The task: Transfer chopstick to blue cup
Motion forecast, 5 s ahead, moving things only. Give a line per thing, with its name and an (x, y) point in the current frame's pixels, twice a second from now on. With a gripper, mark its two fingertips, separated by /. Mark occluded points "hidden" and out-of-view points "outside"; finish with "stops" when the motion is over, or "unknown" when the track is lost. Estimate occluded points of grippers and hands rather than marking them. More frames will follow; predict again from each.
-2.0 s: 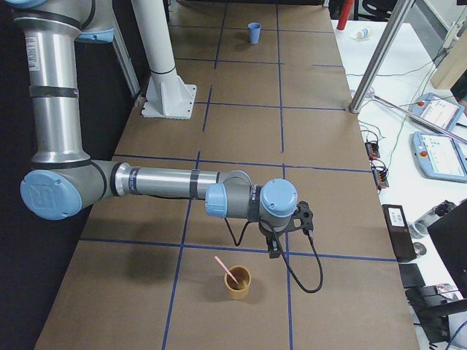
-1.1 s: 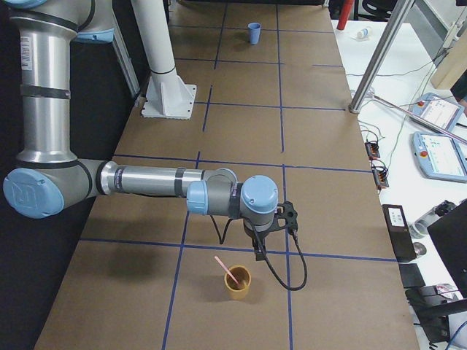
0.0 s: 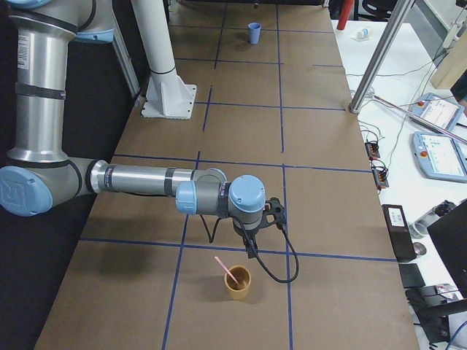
blue cup: (254, 33) (254, 33) (254, 33) (254, 43) (253, 64) (252, 84) (251, 91) (250, 97) stops
robot's left gripper: (257, 9)/(256, 14) (255, 19)/(255, 25) (255, 27)/(254, 33) (257, 33)/(257, 35) (263, 43)/(263, 43) (254, 80)/(254, 80) (252, 92)/(252, 93) (251, 92)/(252, 93) (252, 79)/(255, 83) (259, 58)/(263, 60) (262, 45)/(267, 46)
robot's right gripper: (243, 225)/(250, 251) (243, 223)/(250, 249) (243, 221)/(250, 246) (243, 221)/(250, 246) (243, 219)/(250, 244) (244, 217)/(251, 242) (245, 215)/(252, 241) (246, 215)/(254, 240) (246, 215)/(254, 240) (246, 220)/(249, 246) (229, 237)/(225, 262)

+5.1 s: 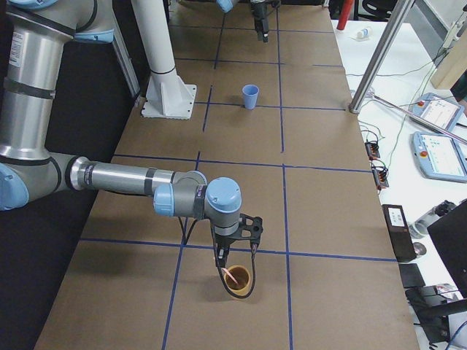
pink chopstick: (229, 274) (228, 276) (228, 274) (229, 274) (229, 274) (231, 273) (235, 268) (233, 236) (240, 197) (254, 152) (255, 120)
robot's right gripper: (228, 239)/(223, 263) (228, 247)/(224, 265) (236, 249)/(232, 266) (231, 253)/(226, 272) (227, 259)/(223, 273) (225, 265)/(224, 268) (227, 261)/(226, 264) (217, 236)/(216, 239) (225, 185)/(224, 187) (254, 139)/(254, 141) (261, 86)/(260, 88)

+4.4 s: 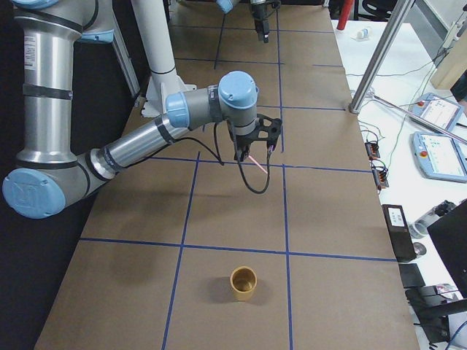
pink chopstick: (254, 160) (255, 129) (256, 97) (256, 72) (252, 76) (249, 79) (245, 82) stops
robot's left gripper: (263, 45)/(268, 47) (264, 44)/(269, 46) (264, 43)/(270, 45) (265, 43)/(270, 46) (265, 43)/(270, 46) (265, 43)/(270, 46) (264, 42)/(269, 45) (266, 31)/(267, 37) (271, 12)/(267, 20) outside/(264, 6) outside/(263, 5)
robot's right gripper: (246, 153)/(246, 155) (262, 99)/(261, 101) (257, 67)/(256, 68) (254, 60)/(253, 62) (250, 63)/(249, 64) (252, 64)/(246, 70) (270, 66)/(259, 80) (288, 103)/(283, 121) (295, 147)/(296, 167) (298, 197)/(303, 221) (291, 221)/(298, 247)

